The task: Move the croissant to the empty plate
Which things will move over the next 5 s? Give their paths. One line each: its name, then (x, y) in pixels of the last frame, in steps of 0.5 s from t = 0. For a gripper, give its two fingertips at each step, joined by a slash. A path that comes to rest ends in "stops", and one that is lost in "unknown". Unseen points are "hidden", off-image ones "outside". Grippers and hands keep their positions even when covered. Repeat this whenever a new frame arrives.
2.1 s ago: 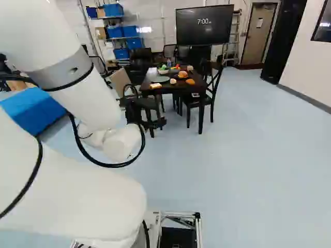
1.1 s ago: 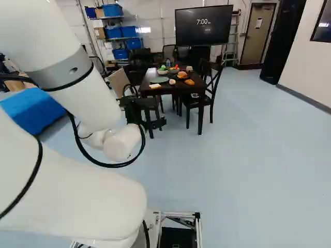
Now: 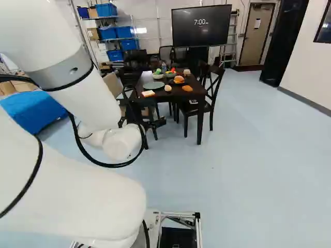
golden-brown croissant: (187, 88) (187, 91) (186, 94) (187, 98) (185, 104) (182, 110) (179, 117) (178, 123) (177, 126) (176, 130) (176, 131)

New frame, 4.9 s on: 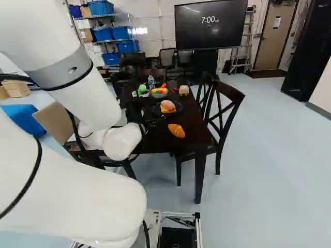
black gripper with orange fingertips: (139, 116)/(165, 118) (146, 111)/(172, 114) (154, 110)/(180, 113) (163, 112)/(188, 117) (170, 114)/(194, 119) (173, 118)/(199, 119) (172, 124)/(200, 121) (171, 124)/(199, 119) (170, 123)/(197, 115) (169, 119)/(196, 114) (168, 115)/(195, 115)

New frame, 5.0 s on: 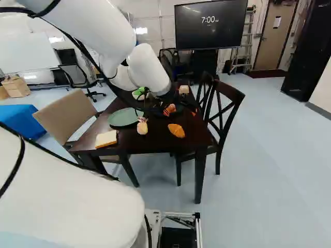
black gripper with orange fingertips: (168, 115)/(195, 115) (168, 115)/(195, 114) (168, 118)/(195, 113) (168, 124)/(195, 113) (169, 127)/(194, 110) (170, 129)/(191, 109) (169, 129)/(188, 112) (167, 130)/(187, 116) (169, 133)/(188, 119) (170, 134)/(188, 121) (171, 134)/(186, 122)

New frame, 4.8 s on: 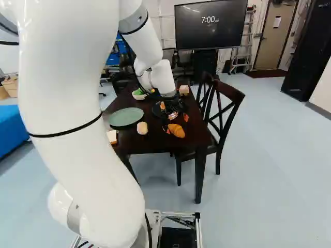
golden-brown croissant: (176, 131) (177, 131) (179, 130) (179, 130) (179, 127) (174, 121) (163, 114) (156, 106) (151, 98) (146, 98) (140, 101)
black gripper with orange fingertips: (170, 134)/(187, 121) (173, 133)/(185, 124) (174, 133)/(184, 125) (174, 132)/(184, 126) (174, 130)/(183, 123) (169, 123)/(179, 116) (158, 116)/(168, 110) (151, 108)/(161, 102) (146, 101)/(155, 94) (140, 100)/(149, 95) (135, 103)/(144, 97)

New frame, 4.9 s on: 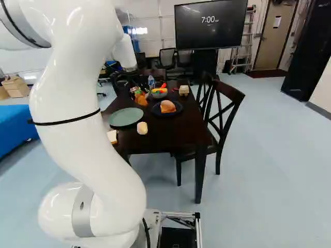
golden-brown croissant: (141, 100) (135, 105) (132, 110) (132, 112) (131, 114) (131, 115) (131, 115) (131, 114) (133, 113) (134, 112) (137, 108)
black gripper with orange fingertips: (136, 102)/(145, 96) (130, 107)/(139, 101) (127, 111)/(136, 106) (127, 114)/(136, 109) (122, 114)/(138, 107) (119, 114)/(139, 105) (118, 112)/(138, 102) (117, 110)/(137, 100) (117, 108)/(136, 99) stops

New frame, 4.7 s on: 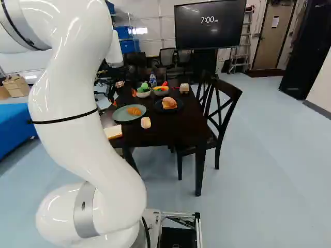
golden-brown croissant: (134, 111) (139, 106) (144, 101) (146, 98) (146, 98) (146, 98) (146, 98) (146, 98) hidden hidden (146, 98)
black gripper with orange fingertips: (116, 106)/(135, 97) (116, 106)/(135, 96) (116, 106)/(135, 96) (116, 106)/(136, 96) (117, 107)/(138, 96) (121, 108)/(141, 97) (125, 109)/(146, 99) (129, 111)/(151, 102) (133, 114)/(157, 107) (136, 114)/(161, 111) (138, 115)/(164, 114)

